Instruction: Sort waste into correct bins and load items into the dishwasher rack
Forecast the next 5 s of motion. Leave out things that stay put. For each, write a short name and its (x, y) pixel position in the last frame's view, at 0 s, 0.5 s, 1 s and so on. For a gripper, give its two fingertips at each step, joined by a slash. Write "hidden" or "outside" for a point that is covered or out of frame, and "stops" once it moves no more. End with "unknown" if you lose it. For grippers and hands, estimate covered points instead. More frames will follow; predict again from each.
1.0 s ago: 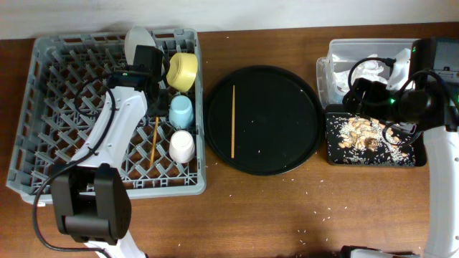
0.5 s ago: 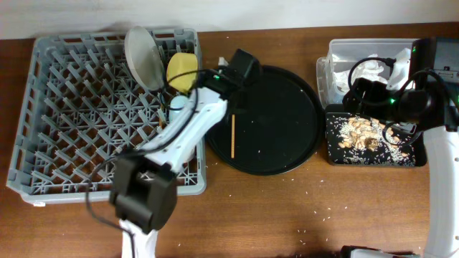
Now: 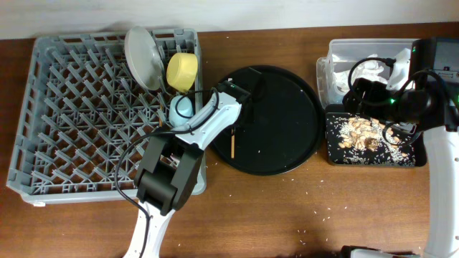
wooden chopstick: (233, 122) (236, 115) (147, 88) (150, 113) (153, 124) stops
robot's left gripper: (230, 120)/(238, 121) (236, 116)/(236, 116) (153, 77)/(153, 77) (145, 108)/(153, 108) (120, 70)/(165, 67) (122, 71)/(167, 69) (122, 71)/(167, 69) (122, 71)/(167, 69) (122, 71)/(167, 69) (112, 78)/(158, 75) (95, 156)/(138, 150)
robot's right gripper: (344, 100)/(381, 114) (344, 100)/(381, 114) (344, 100)/(381, 114) (344, 100)/(381, 114) (344, 100)/(381, 114) (352, 92)/(398, 99) (328, 143)/(365, 141) (316, 155)/(350, 153) stops

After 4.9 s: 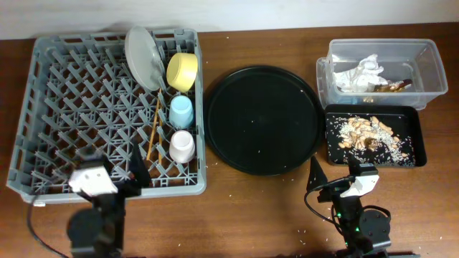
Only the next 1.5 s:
robot's left gripper: (91, 150)/(135, 143) (105, 164)/(146, 161) stops

